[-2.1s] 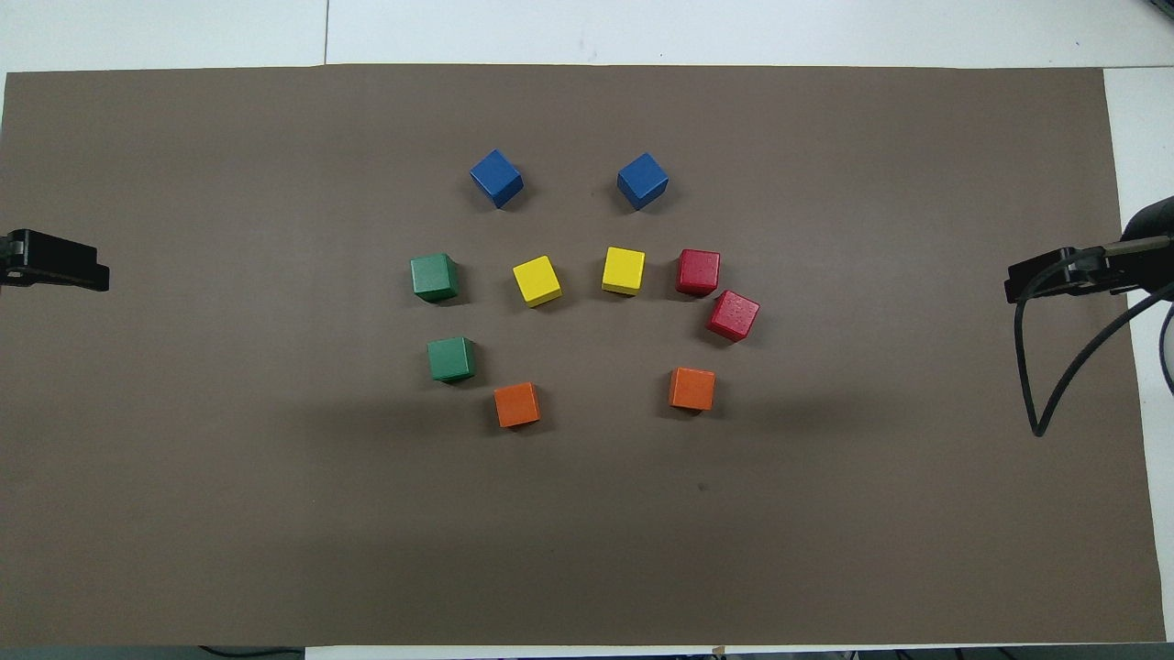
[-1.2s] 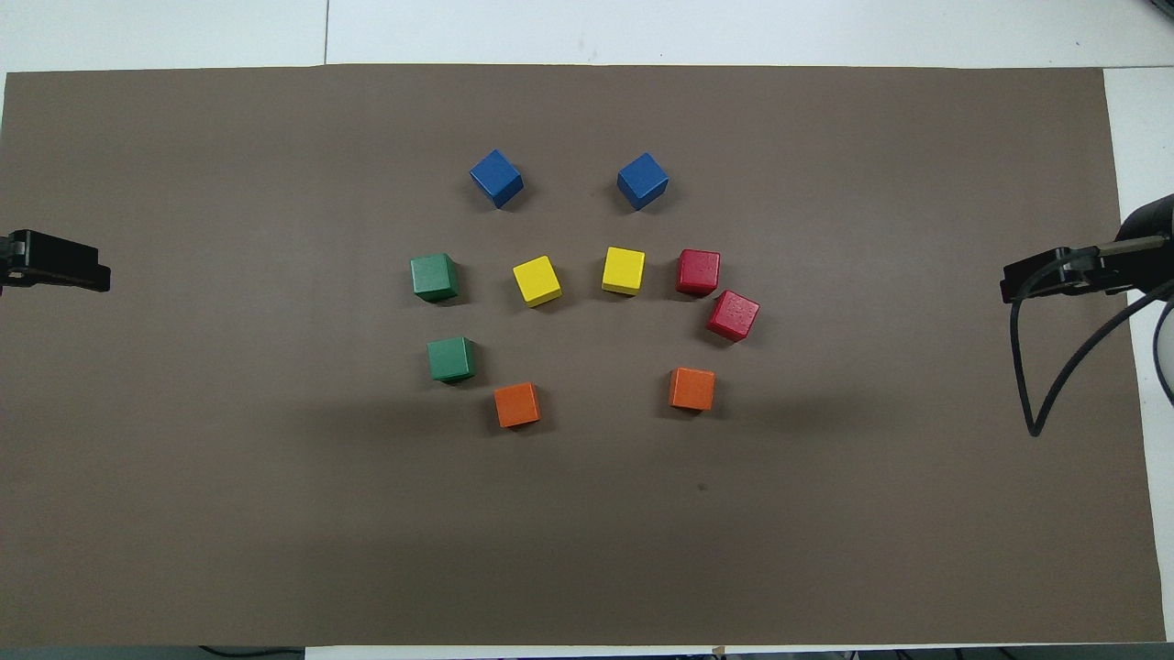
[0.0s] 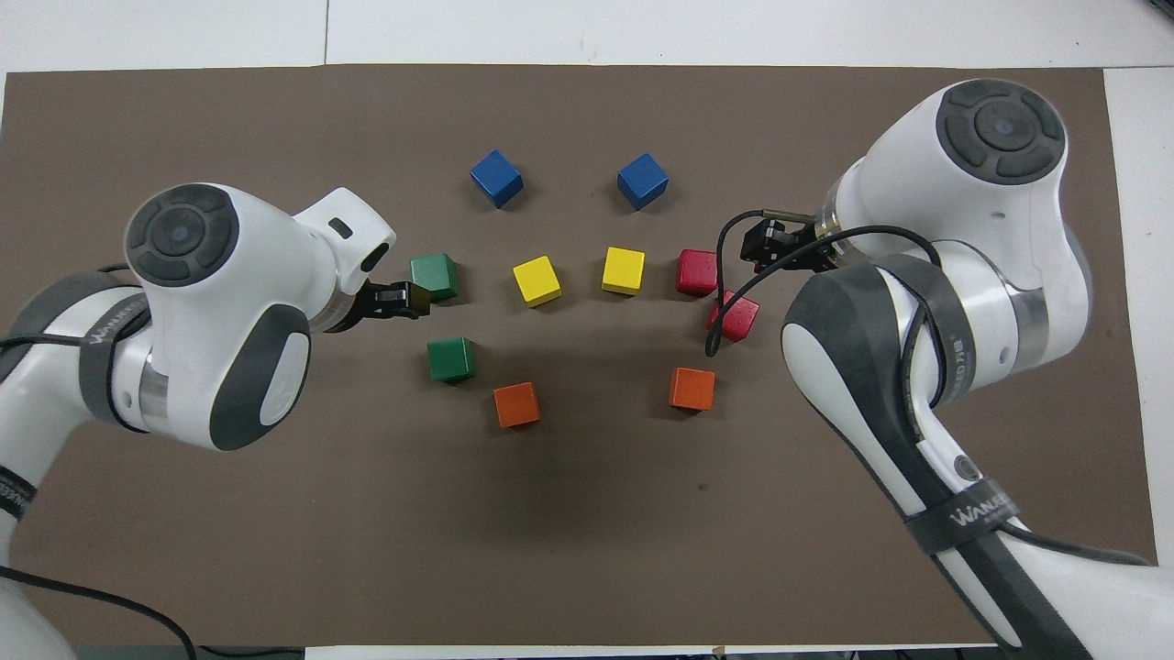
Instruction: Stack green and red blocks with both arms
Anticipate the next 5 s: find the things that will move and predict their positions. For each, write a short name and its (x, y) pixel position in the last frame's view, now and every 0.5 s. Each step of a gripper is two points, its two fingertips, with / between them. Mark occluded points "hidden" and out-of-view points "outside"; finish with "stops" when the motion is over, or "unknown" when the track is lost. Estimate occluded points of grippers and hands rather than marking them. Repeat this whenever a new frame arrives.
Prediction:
green block: (451, 359) (451, 359) (451, 359) (451, 359) (451, 359) (451, 359) (451, 359) (413, 343) (318, 308) (179, 323) (132, 353)
robot's left gripper: (409, 305)/(335, 309) (459, 319)/(390, 327) (475, 339)/(410, 346) (477, 339)/(413, 347) (481, 338)/(418, 346) (476, 339)/(422, 345) (468, 342)/(432, 346) (451, 321)/(414, 326) (342, 286)/(299, 290) (201, 305)/(159, 303) (164, 343)/(125, 341)
robot's right gripper: (839, 283)/(762, 265) (822, 295)/(750, 269) (809, 297)/(742, 270) (775, 299)/(709, 274) (766, 301)/(703, 277) (770, 308)/(708, 284) (770, 315)/(708, 291) (769, 318)/(708, 294) (768, 321)/(708, 297) stops

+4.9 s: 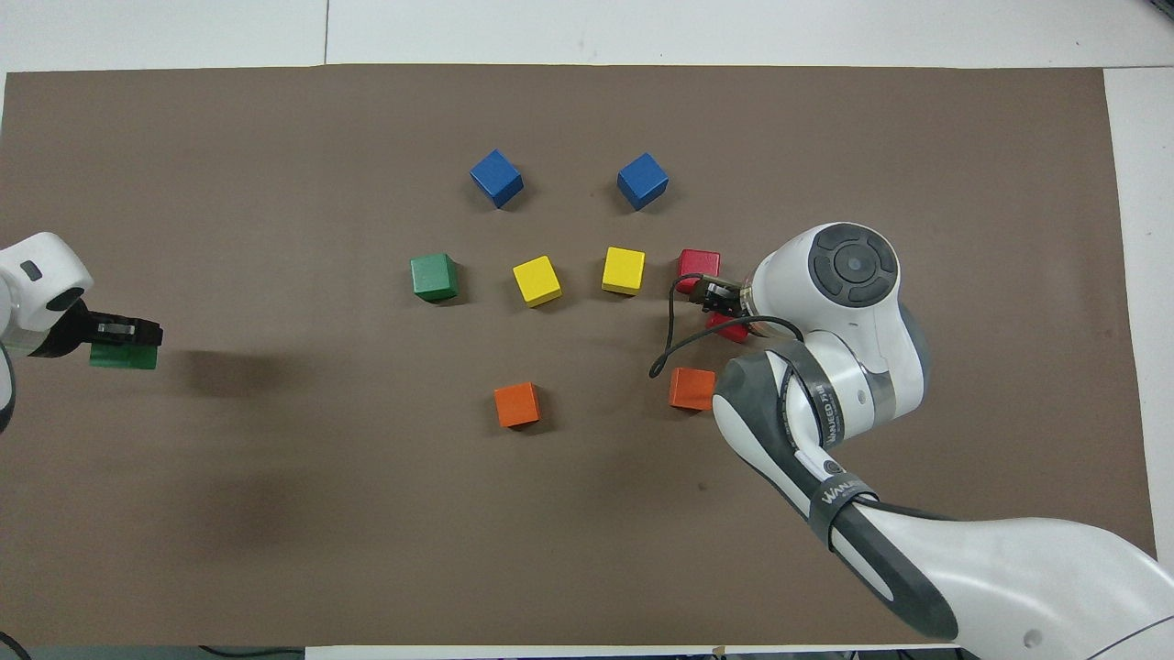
green block: (125, 346) (154, 372) (165, 379) stops
red block: (732, 315) (732, 315) (744, 314) (864, 281) (933, 278) (926, 287) stops
robot's left gripper: (151, 333)/(110, 331) (177, 357)/(139, 356) (185, 362)/(147, 364) (187, 363)/(149, 365) (190, 363)/(153, 365) (194, 363)/(155, 365) (200, 355)/(135, 358) (200, 279)/(127, 277) (328, 237)/(256, 241) (428, 250)/(360, 250) (456, 257)/(392, 257)
robot's right gripper: (769, 327)/(708, 304) (767, 325)/(707, 302) (759, 317)/(724, 304) (911, 262)/(870, 263) (954, 272)/(915, 275) (945, 281)/(907, 284) (942, 287)/(905, 291) (940, 291)/(903, 295) (937, 291)/(901, 295) (950, 289)/(893, 295) (964, 282)/(900, 289)

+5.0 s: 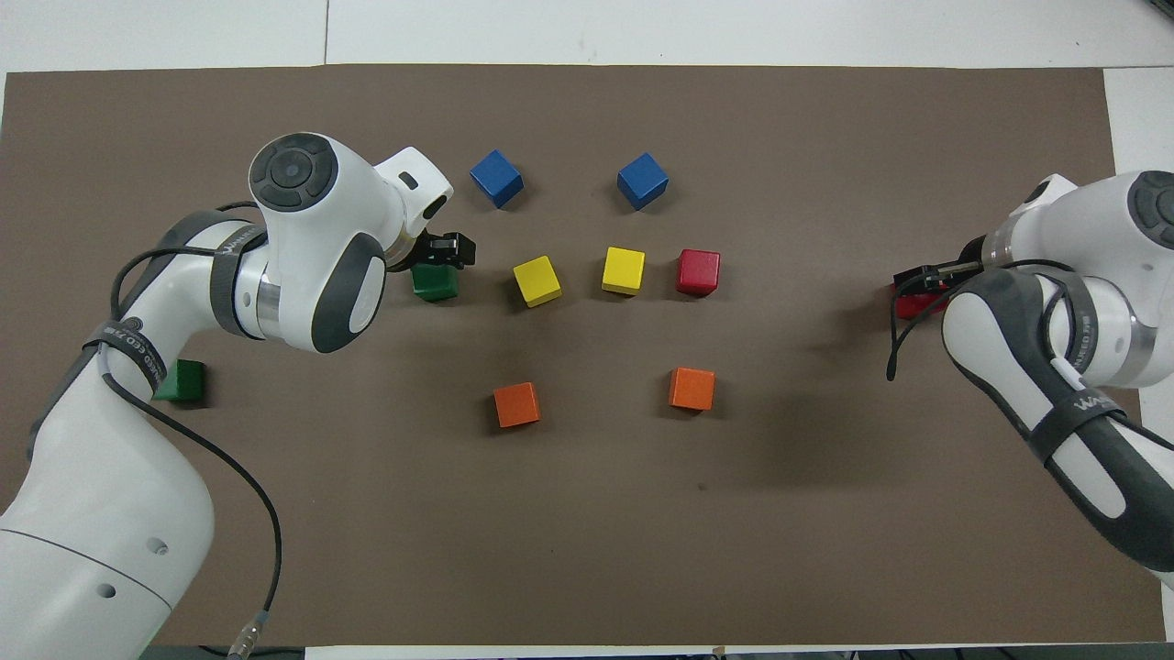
green block: (433, 277) (433, 277) (433, 277) (408, 260) (273, 259) (162, 300) (135, 338) (137, 361) (141, 370) stops
red block: (697, 271) (697, 271) (697, 271) (697, 271) hidden (697, 271) (697, 271) (697, 271) (713, 270) (823, 260) (971, 265)
robot's left gripper: (456, 257)/(392, 257) (468, 273)/(406, 273) (454, 276)/(416, 276) (431, 259)/(395, 261) (298, 251)/(256, 256) (184, 296)/(142, 298) (155, 334)/(116, 335) (169, 359)/(130, 361) (165, 367)/(126, 369) stops
robot's right gripper: (965, 281)/(900, 288) (963, 246)/(885, 240) (804, 232)/(728, 220) (758, 222)/(686, 211) (751, 234)/(682, 224) (747, 253)/(681, 244) (741, 264)/(677, 257) (737, 270)/(674, 263) (731, 272)/(686, 268) (822, 247)/(780, 245) (1001, 256)/(955, 260)

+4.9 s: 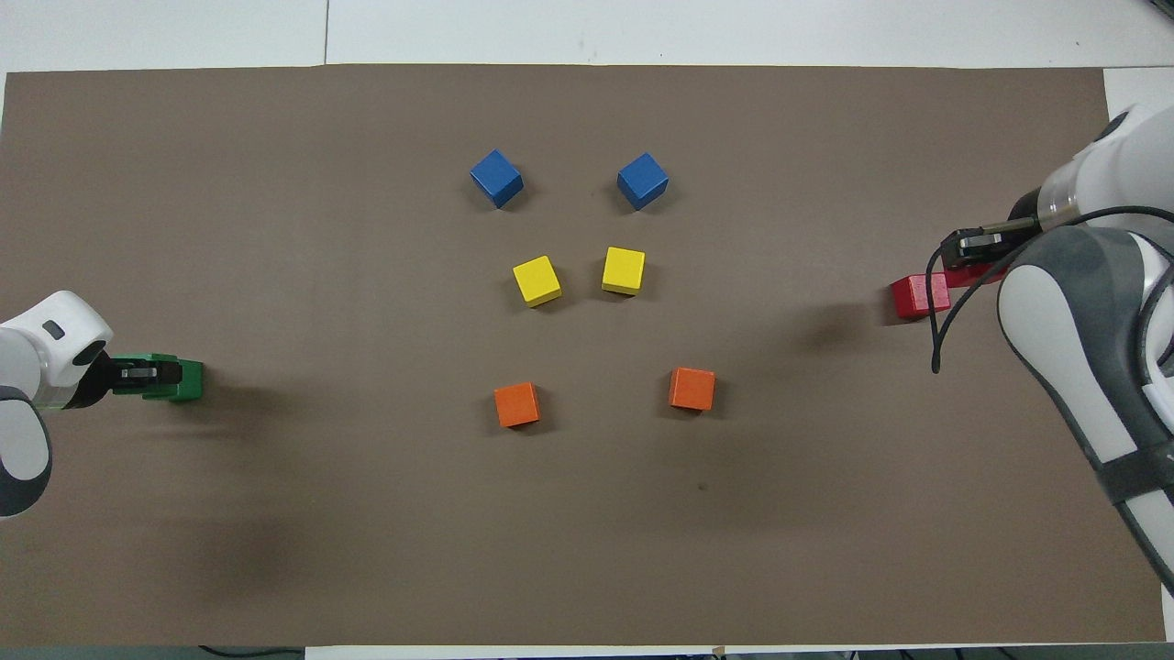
red block: (972, 264) (962, 272) (952, 281) (945, 282) stops
robot's left gripper: (171, 370)/(131, 371) (177, 366)/(109, 367) (125, 329)/(50, 329) (76, 263)/outside (71, 262)/outside (109, 271)/(9, 288) (100, 272)/outside (102, 273)/(1, 288) (98, 270)/outside (93, 268)/outside (74, 267)/outside
robot's right gripper: (994, 256)/(947, 260) (984, 269)/(942, 273) (970, 270)/(929, 273) (964, 268)/(924, 270) (959, 273)/(920, 275) (956, 276)/(917, 278) (956, 275)/(917, 277) (956, 276)/(917, 279) (956, 280)/(917, 282) (956, 280)/(917, 282) (966, 290)/(901, 294)

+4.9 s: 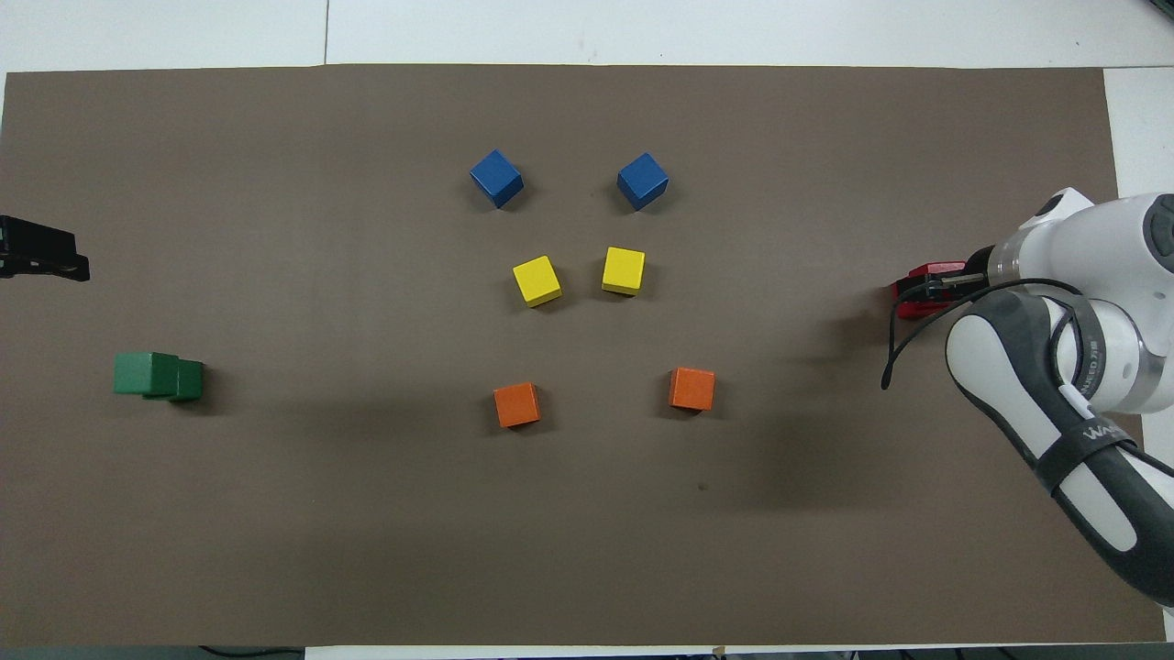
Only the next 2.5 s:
robot's left gripper: (73, 268)/outside (92, 266)/outside (95, 266)/outside (99, 266)/outside (107, 266)/(6, 280) (110, 266)/(8, 279)
robot's right gripper: (966, 290)/(902, 293) (982, 280)/(913, 285) (1054, 258)/(964, 268) (1091, 285)/(995, 294) (1091, 287)/(997, 294) (1089, 299)/(995, 307)

